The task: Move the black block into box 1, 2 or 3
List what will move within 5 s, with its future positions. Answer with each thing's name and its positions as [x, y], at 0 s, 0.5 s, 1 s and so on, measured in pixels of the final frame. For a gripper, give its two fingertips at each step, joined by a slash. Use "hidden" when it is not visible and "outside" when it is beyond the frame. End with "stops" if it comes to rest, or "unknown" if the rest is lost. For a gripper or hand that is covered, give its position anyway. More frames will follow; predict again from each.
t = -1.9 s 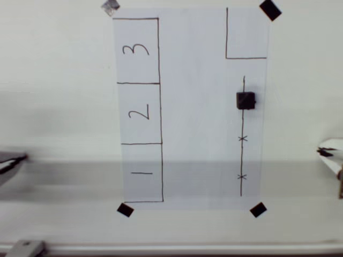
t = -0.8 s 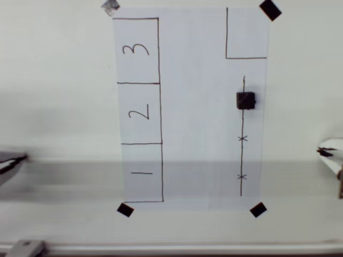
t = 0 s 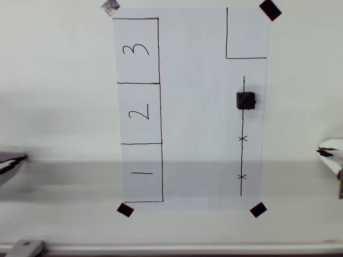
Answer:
gripper: [320, 146]/[320, 146] [320, 146]/[320, 146] [320, 146]/[320, 146] [320, 146]/[320, 146] [319, 146]/[319, 147] [316, 151]/[315, 161] [294, 143]/[293, 163] [274, 123]/[274, 149] [254, 114]/[254, 142] [243, 112]/[244, 141] [246, 109]/[247, 138]

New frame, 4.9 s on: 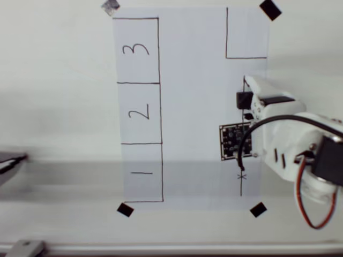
black block: [246, 101] [246, 101] [246, 101] [237, 107] [220, 114] [177, 104] [153, 61] [133, 53] hidden hidden hidden
gripper: [245, 109]/[246, 138] [244, 108]/[245, 137] [243, 110]/[244, 138] [239, 109]/[239, 119] [216, 116]/[215, 126] [175, 106]/[172, 118] [151, 62]/[147, 73] [132, 53]/[128, 64] [138, 55]/[134, 66] [134, 54]/[130, 65] [131, 53]/[123, 75]

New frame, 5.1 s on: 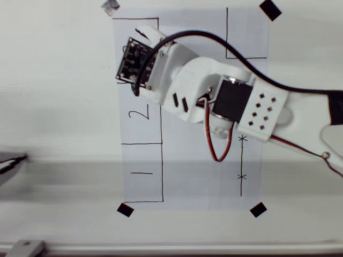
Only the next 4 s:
gripper: [131, 53]/[123, 76] [136, 69]/[124, 96] [177, 113]/[166, 144] [236, 150]/[228, 182] [272, 165]/[268, 196] [274, 161]/[271, 190] [293, 151]/[291, 176] [320, 147]/[320, 148] [320, 147]/[320, 147]

